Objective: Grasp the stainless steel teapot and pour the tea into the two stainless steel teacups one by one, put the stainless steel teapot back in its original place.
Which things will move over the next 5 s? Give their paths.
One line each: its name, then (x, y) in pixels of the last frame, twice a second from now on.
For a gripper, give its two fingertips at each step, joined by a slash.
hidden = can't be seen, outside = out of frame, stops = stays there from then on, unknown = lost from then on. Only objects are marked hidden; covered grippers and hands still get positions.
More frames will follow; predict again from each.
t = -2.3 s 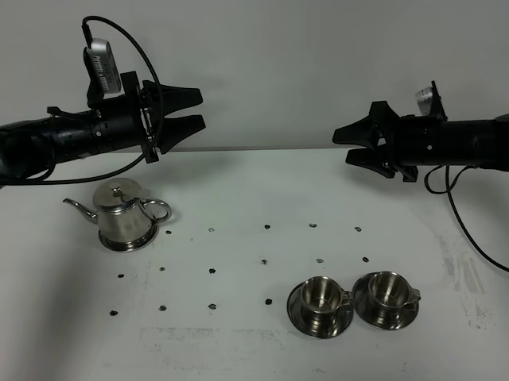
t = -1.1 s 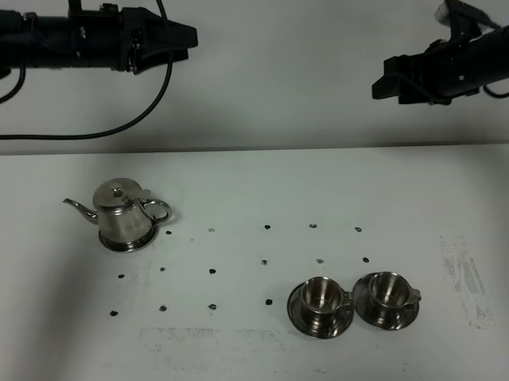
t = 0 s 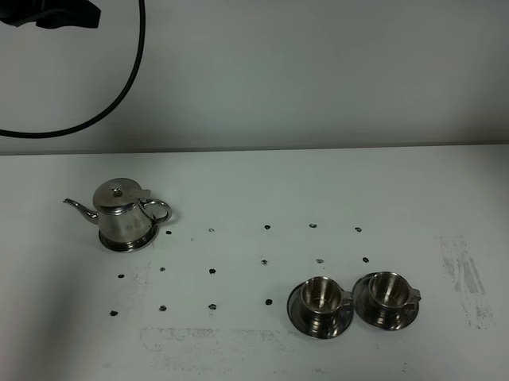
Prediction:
left gripper: (100, 13)/(97, 23) (74, 3)/(72, 9) (39, 1)/(36, 9) (19, 56)/(18, 68) (9, 106)/(11, 123) (7, 111)/(17, 134) (5, 116)/(23, 144) (3, 112)/(21, 138) (17, 119)/(34, 145) (87, 127)/(98, 150) (176, 133)/(180, 151)

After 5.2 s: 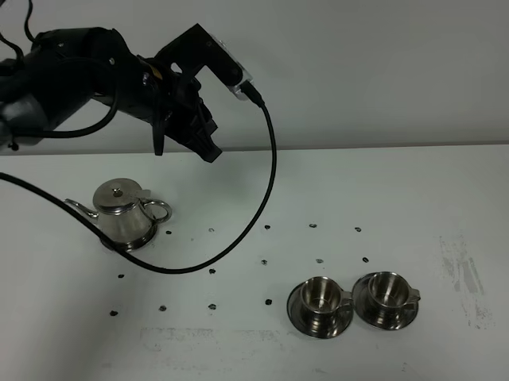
left gripper: (205, 135)/(207, 151) (189, 156)/(189, 168) (173, 168)/(177, 183) (175, 177)/(177, 189) (172, 189)/(174, 198) (167, 203)/(169, 212) (164, 214)/(165, 222) (159, 221)/(160, 228) (154, 225)/(155, 232) (153, 228)/(154, 236) (156, 241)/(155, 250)

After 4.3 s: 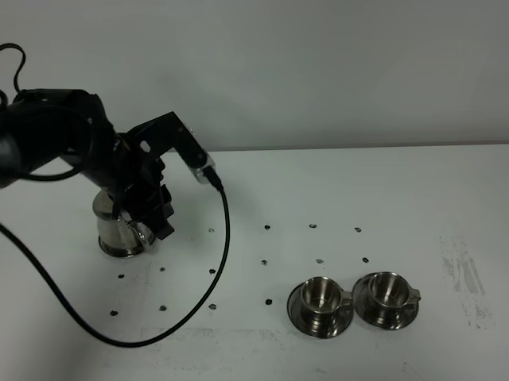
left gripper: (152, 222)/(153, 230) (155, 235)/(155, 244) (153, 246)/(151, 255) (130, 249)/(131, 257) (108, 252)/(110, 259) (88, 245)/(91, 253) (70, 227)/(73, 236) (73, 218)/(76, 228) (90, 224)/(94, 235) (92, 229)/(97, 240) (94, 229)/(102, 239)

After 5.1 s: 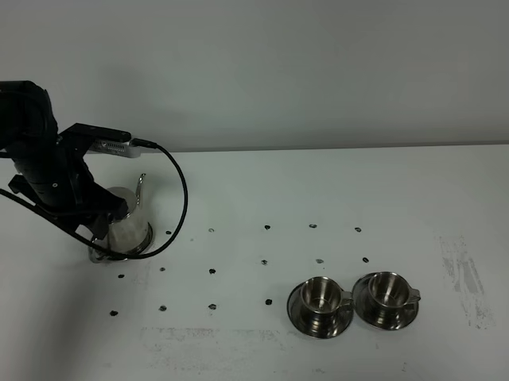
stainless steel teapot: (120, 220) (120, 219) (120, 218) (116, 200) (149, 171) (227, 173) (263, 200) (299, 200) (318, 205) (328, 217) (332, 227)
left gripper: (95, 229)/(103, 239) (99, 234)/(106, 241) (99, 236)/(105, 241) (94, 219)/(100, 224) (118, 187)/(123, 190) (195, 181)/(198, 186) (228, 194)/(228, 200) (264, 192)/(263, 199) (285, 192)/(283, 198) (298, 196)/(295, 202) (303, 202)/(300, 208)

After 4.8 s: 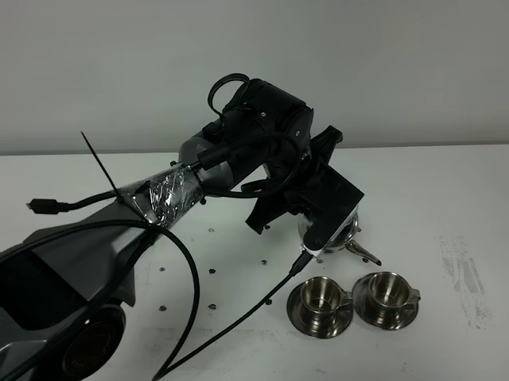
stainless steel teapot: (331, 227) (333, 228) (334, 228) (337, 226) (340, 223) (342, 220) stops
left gripper: (302, 202)/(299, 208) (304, 202)/(301, 207) (307, 200)/(304, 206) (311, 196)/(308, 202) (316, 192)/(312, 198) (318, 188)/(315, 193) (322, 184)/(319, 189) (324, 182)/(321, 188) (324, 182)/(321, 188) (324, 182)/(321, 187) (318, 190)/(315, 195)

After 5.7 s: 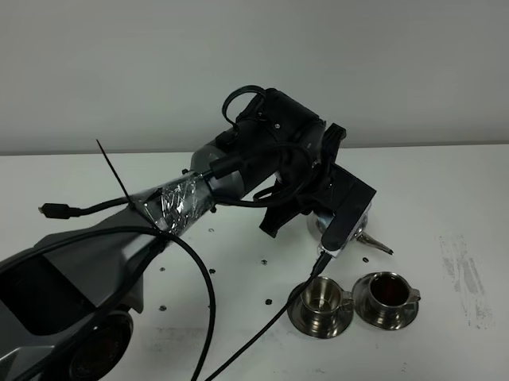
stainless steel teapot: (340, 223) (367, 274) (393, 324) (382, 346) (374, 364) (321, 275) (267, 212) (244, 211) (262, 227) (270, 231) (274, 228)
left gripper: (310, 202)/(307, 207) (328, 256)/(325, 262) (346, 310)/(344, 318) (338, 334)/(337, 342) (334, 355)/(333, 363) (282, 267)/(281, 274) (232, 198)/(231, 205) (216, 188)/(213, 193) (238, 198)/(234, 203) (248, 200)/(243, 205) (253, 195)/(248, 200)

